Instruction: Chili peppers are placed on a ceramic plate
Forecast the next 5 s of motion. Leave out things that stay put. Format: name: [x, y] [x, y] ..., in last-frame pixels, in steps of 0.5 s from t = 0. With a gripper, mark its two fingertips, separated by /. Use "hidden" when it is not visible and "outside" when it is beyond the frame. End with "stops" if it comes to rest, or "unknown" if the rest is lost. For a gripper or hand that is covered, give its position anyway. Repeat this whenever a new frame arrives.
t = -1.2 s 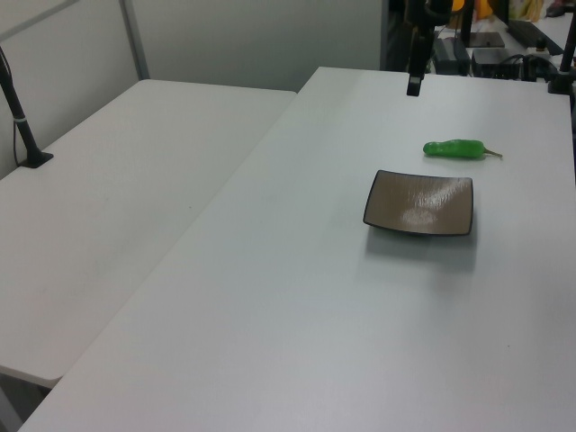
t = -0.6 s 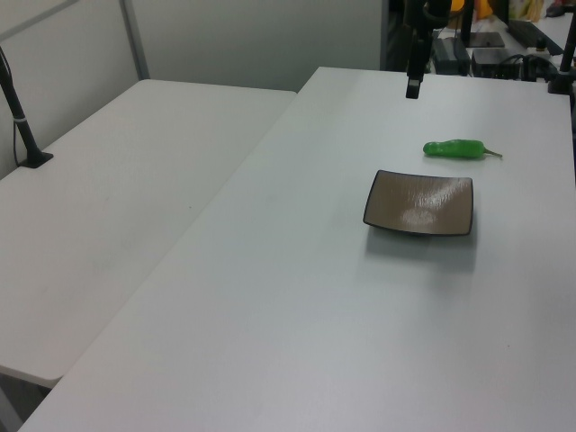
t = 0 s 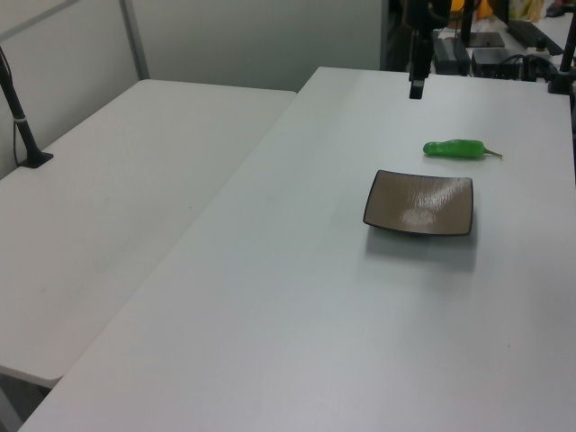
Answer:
green chili pepper: [457, 149] [457, 149] [457, 149] [457, 149] [457, 149] [457, 149] [457, 149] [457, 149] [458, 148] [455, 121] [446, 104]
gripper: [414, 82]/[416, 98] [421, 83]/[430, 98] [439, 65]/[442, 79] [459, 70]/[459, 82] [465, 89]/[462, 103] [460, 116]/[458, 132] [458, 136]/[456, 154] [457, 146]/[455, 162] [456, 152]/[455, 160] [457, 124]/[457, 131] [444, 107]/[446, 113]

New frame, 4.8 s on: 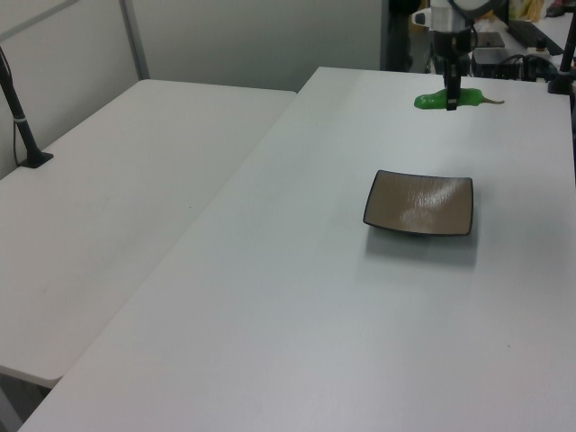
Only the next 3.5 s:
green chili pepper: [453, 99] [435, 117] [418, 150] [401, 184] [396, 195] stops
gripper: [450, 105]/[451, 112] [434, 120]/[435, 127] [417, 155]/[417, 164] [399, 188]/[397, 197] [397, 186]/[391, 201] [404, 170]/[395, 190] [426, 108]/[418, 127] [436, 84]/[431, 103]

